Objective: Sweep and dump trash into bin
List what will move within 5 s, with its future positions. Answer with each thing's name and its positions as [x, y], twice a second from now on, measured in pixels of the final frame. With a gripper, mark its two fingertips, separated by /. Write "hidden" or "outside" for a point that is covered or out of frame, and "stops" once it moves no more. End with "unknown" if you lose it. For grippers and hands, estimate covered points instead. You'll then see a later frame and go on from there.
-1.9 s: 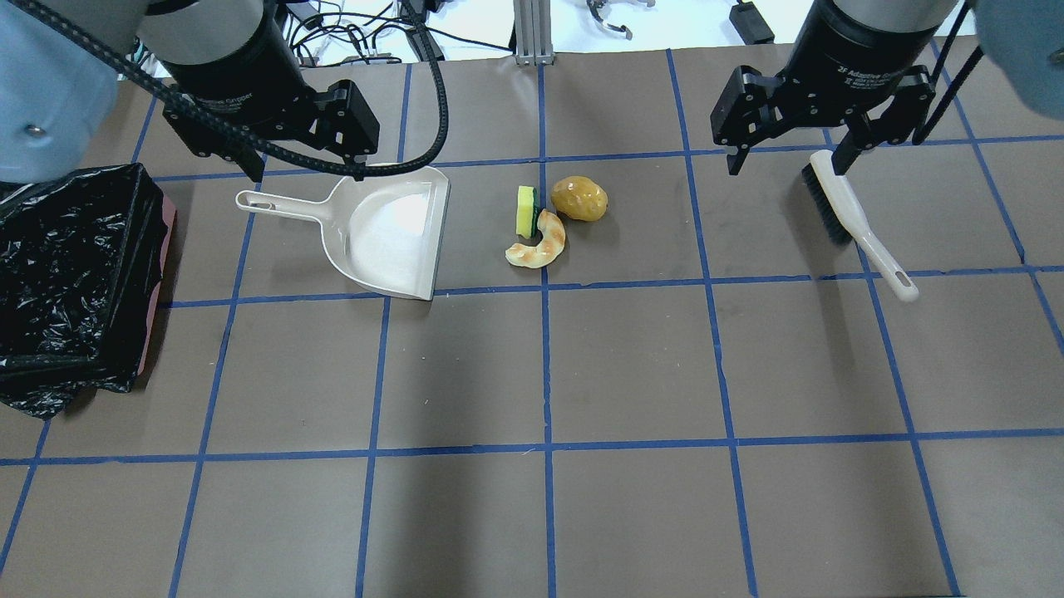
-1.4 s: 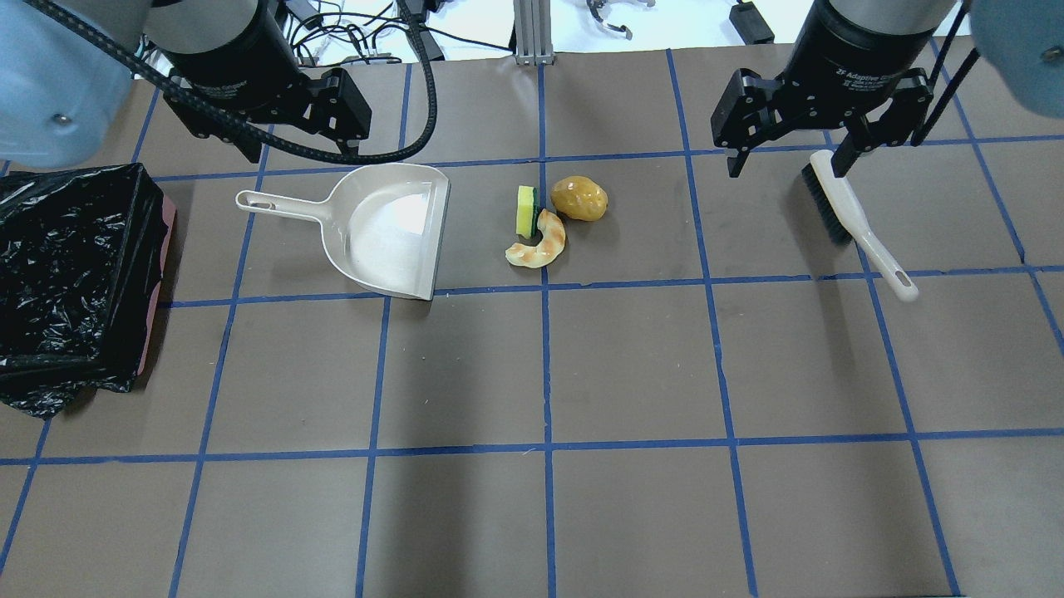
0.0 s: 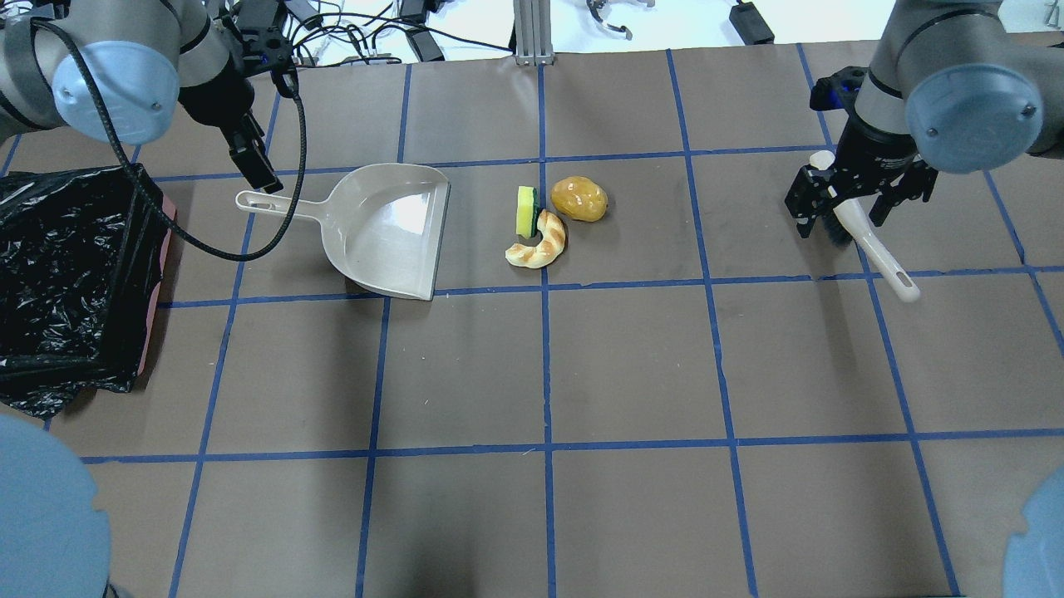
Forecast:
white hand brush with black bristles: [854, 219] [854, 219] [854, 219] [854, 219] [848, 220] [844, 214] [838, 205] [784, 213] [721, 222] [678, 230] [641, 243]
robot's left gripper: [264, 142]/[273, 192] [283, 156]/[280, 205] [309, 165]/[306, 212] [300, 183]/[291, 228] [312, 192]/[302, 237] [316, 201]/[306, 246] [322, 209]/[312, 251] [326, 221]/[320, 249] [328, 225]/[324, 244] [326, 229]/[325, 233] [327, 228]/[326, 232]
robot's right gripper: [828, 233]/[891, 219] [863, 254]/[922, 237] [865, 286]/[918, 268] [867, 286]/[913, 270] [879, 287]/[897, 280] [884, 276]/[901, 271] [858, 272]/[878, 268] [777, 279]/[797, 275] [720, 287]/[740, 283] [683, 299]/[702, 296] [655, 316]/[674, 313]

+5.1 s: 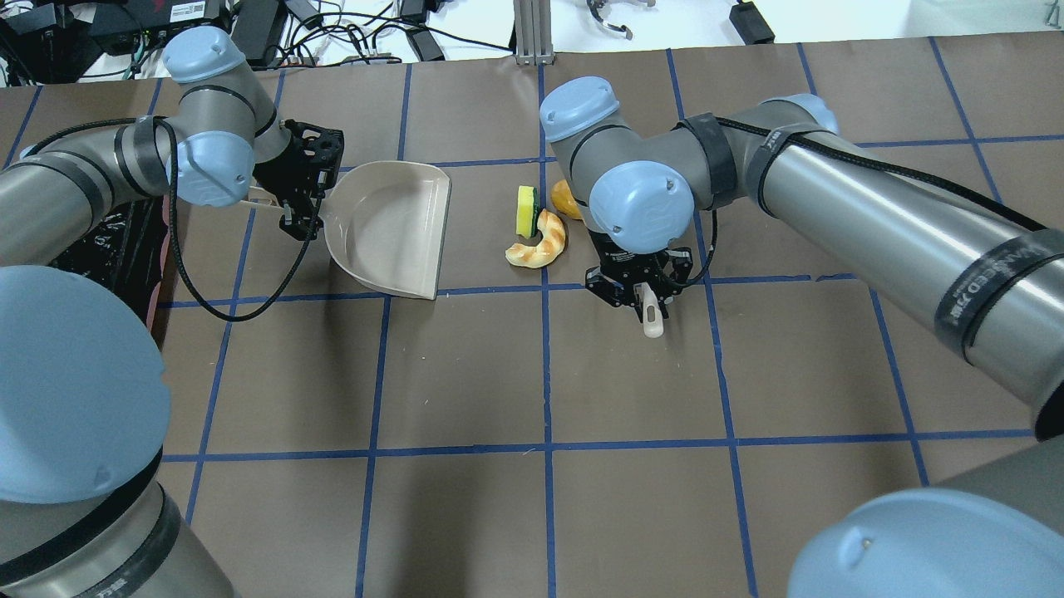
white hand brush with black bristles: [632, 246] [612, 246] [598, 247] [591, 243] [583, 236] [575, 234] [565, 240] [554, 244] [541, 246] [527, 248] [509, 251]
robot's right gripper: [647, 318]/[666, 315] [625, 318]/[644, 315] [609, 321]/[627, 319] [603, 315]/[621, 313] [598, 303]/[616, 301] [588, 305]/[605, 303] [571, 313]/[589, 312] [558, 319]/[576, 317] [542, 319]/[560, 319] [530, 319]/[548, 318] [513, 321]/[531, 321]

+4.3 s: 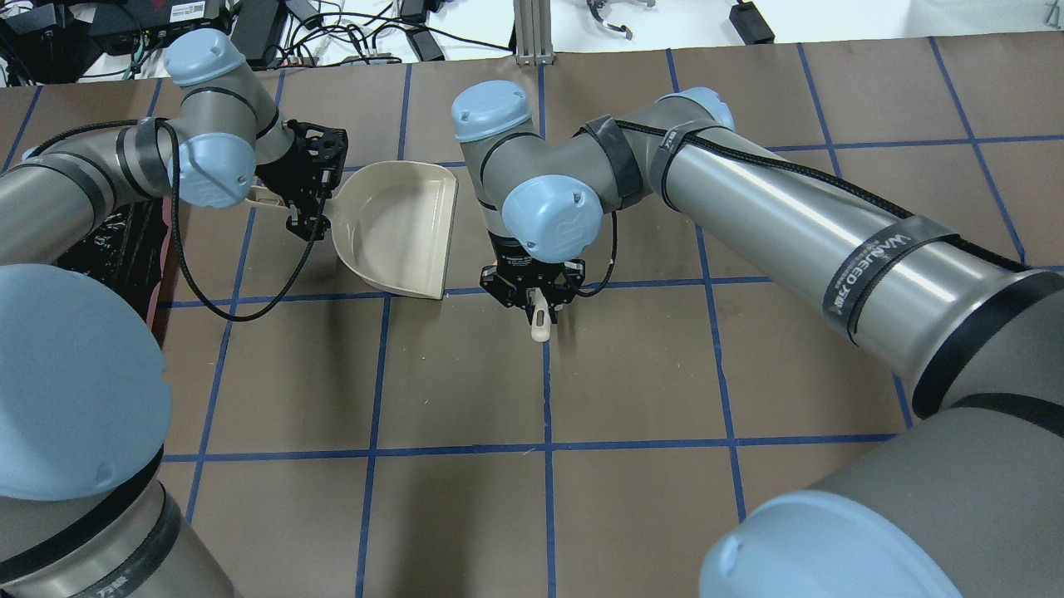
white hand brush with black bristles: [534, 248] [516, 250] [499, 252] [480, 255] [459, 258] [437, 261] [413, 266] [379, 278] [394, 262] [421, 238] [483, 202]
robot's right gripper: [536, 320]/[554, 320] [519, 319]/[537, 318] [502, 325]/[520, 325] [479, 330]/[496, 330] [455, 335]/[473, 335] [425, 337]/[443, 337] [394, 337]/[413, 338] [360, 351]/[380, 352] [349, 352]/[368, 353] [390, 315]/[409, 316] [478, 276]/[498, 275]

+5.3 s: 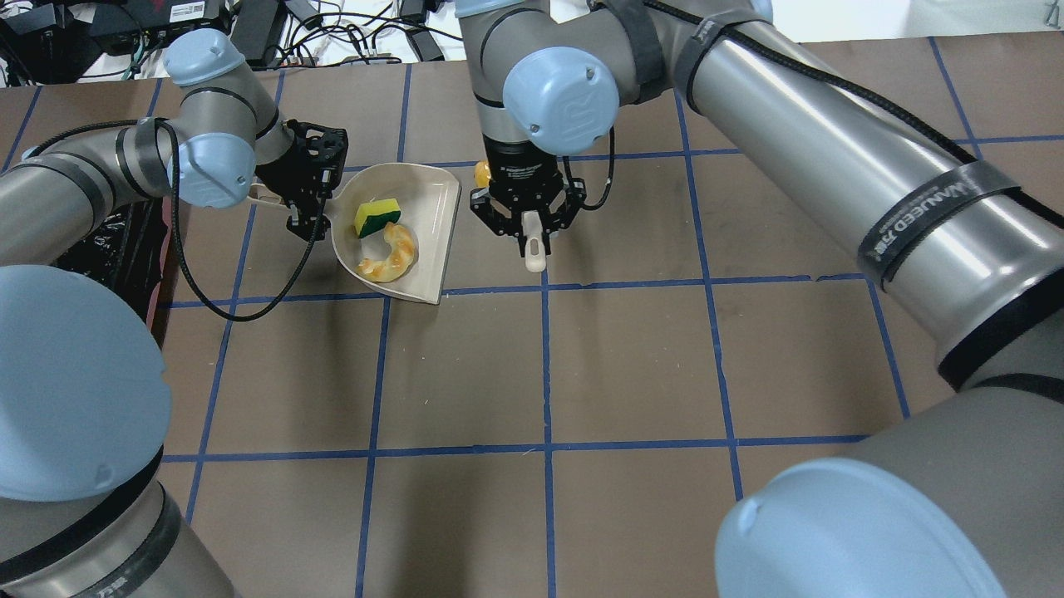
white hand brush with black bristles: [529, 179] [584, 152] [585, 147] [574, 156] [564, 165] [551, 175] [529, 188] [511, 199] [497, 206] [478, 212] [459, 220]
yellow-brown potato: [504, 179] [504, 179] [504, 179] [504, 179] [504, 179] [499, 180] [484, 184] [470, 188] [456, 194] [438, 202] [424, 203]
robot's right gripper: [524, 254]/[544, 252] [591, 220]/[610, 216] [605, 206]/[622, 199] [610, 209]/[626, 202] [601, 227]/[617, 219] [578, 239]/[593, 233] [550, 253]/[566, 247] [526, 269]/[543, 263] [514, 273]/[530, 268] [489, 283]/[506, 279] [462, 294]/[480, 292]

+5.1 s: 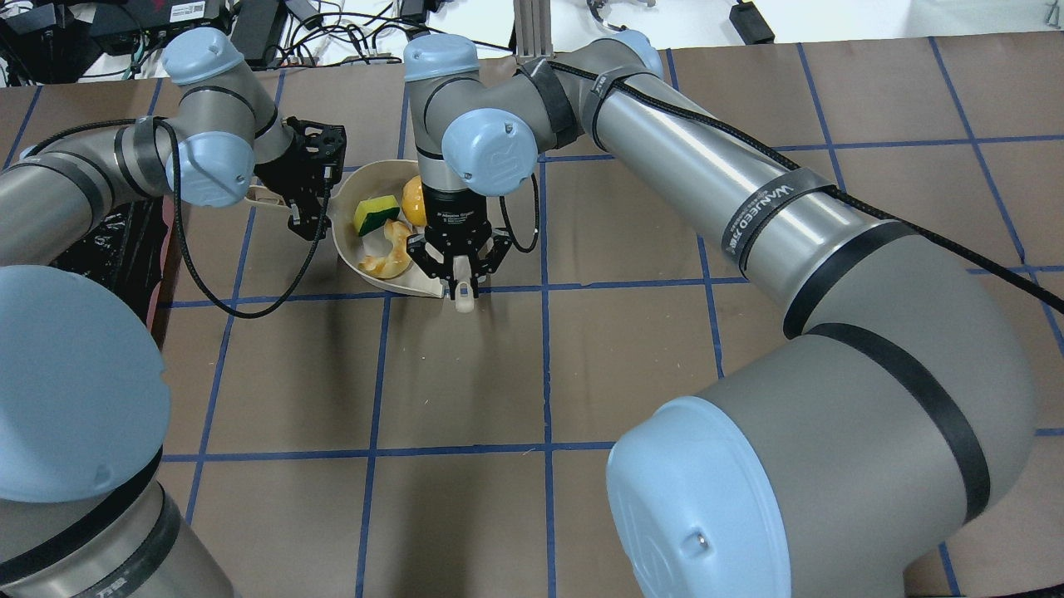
beige dustpan: [377, 226] [377, 226] [377, 226] [377, 226] [377, 226] [377, 224] [377, 218] [376, 212] [354, 198] [332, 180] [251, 139]
white hand brush with black bristles: [454, 223] [428, 230] [413, 235] [458, 225] [503, 215] [551, 206] [658, 193] [770, 183] [840, 183] [861, 193] [864, 203]
yellow-green sponge: [376, 214] [370, 215] [366, 218] [368, 218] [370, 218] [371, 216] [373, 212] [372, 207] [351, 197] [328, 182] [248, 146]
curved croissant: [391, 252] [389, 252] hidden hidden [391, 252] [391, 251] [393, 246] [394, 240] [377, 227] [358, 209] [282, 172]
yellow-brown potato: [421, 203] [409, 199] hidden hidden [401, 193] [401, 192] [402, 187] [399, 180] [375, 166] [351, 148] [271, 105]
robot's left gripper: [334, 227]/[334, 231] [335, 227]/[334, 232] [334, 227]/[334, 232] [334, 227]/[334, 232] [334, 227]/[334, 232] [335, 226]/[335, 230] [340, 222]/[340, 226] [338, 219]/[338, 223] [319, 214]/[319, 218] [292, 193]/[292, 197] [218, 160]/[218, 164]
robot's right gripper: [455, 296]/[473, 295] [423, 304]/[441, 304] [397, 309]/[416, 311] [416, 306]/[435, 306] [469, 294]/[488, 293] [571, 270]/[591, 270] [687, 262]/[707, 261] [790, 244]/[810, 243] [861, 245]/[881, 243] [885, 256]/[904, 254] [883, 265]/[902, 263]

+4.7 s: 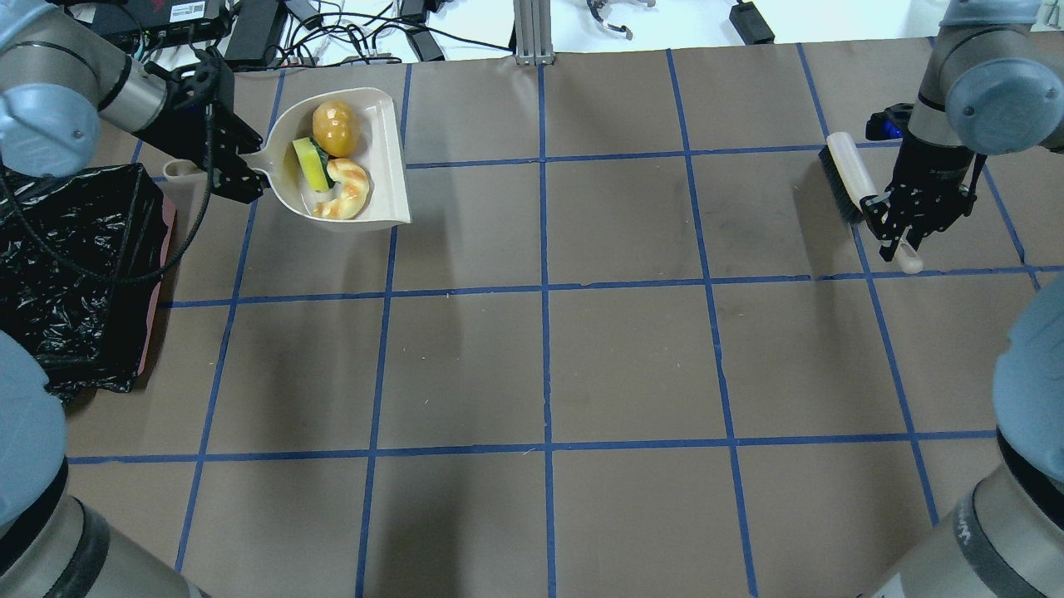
beige dustpan: [316, 159] [205, 125] [109, 139] [41, 168] [4, 205] [7, 247] [7, 275] [10, 279] [8, 271] [5, 249] [3, 223]
yellow-green sponge: [313, 164] [202, 133] [107, 150] hidden hidden hidden hidden hidden hidden hidden hidden
curved croissant: [344, 191] [238, 158] [146, 174] [65, 201] [2, 229] hidden hidden hidden hidden hidden hidden
yellow-brown potato: [336, 128] [225, 89] [128, 103] hidden hidden hidden hidden [39, 275] [93, 332] stops
robot's left gripper: [269, 177]/[269, 181] [176, 155]/[176, 160] [57, 173]/[57, 178] outside outside outside outside outside outside outside outside
robot's right gripper: [885, 259]/[904, 257] [881, 268]/[900, 266] [878, 267]/[897, 265] [875, 263]/[893, 261] [872, 266]/[891, 264] [872, 269]/[891, 267] [871, 270]/[890, 268] [871, 271]/[890, 269] [868, 271]/[892, 269] [863, 270]/[900, 266] [861, 253]/[918, 247]

